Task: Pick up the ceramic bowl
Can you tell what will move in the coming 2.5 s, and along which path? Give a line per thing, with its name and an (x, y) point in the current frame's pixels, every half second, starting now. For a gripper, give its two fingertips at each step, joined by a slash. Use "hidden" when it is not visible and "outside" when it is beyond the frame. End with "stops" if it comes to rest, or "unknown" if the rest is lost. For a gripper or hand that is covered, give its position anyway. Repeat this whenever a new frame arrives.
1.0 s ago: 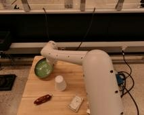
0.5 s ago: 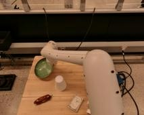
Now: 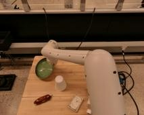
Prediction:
green ceramic bowl: (45, 69) (45, 69) (46, 68) (47, 67) (48, 67) (49, 66)
robot's right gripper: (54, 65)/(53, 66) (55, 65)/(53, 66) (55, 64)/(54, 64) (57, 63)/(55, 63) (56, 62)/(55, 62) (57, 61)/(56, 62)

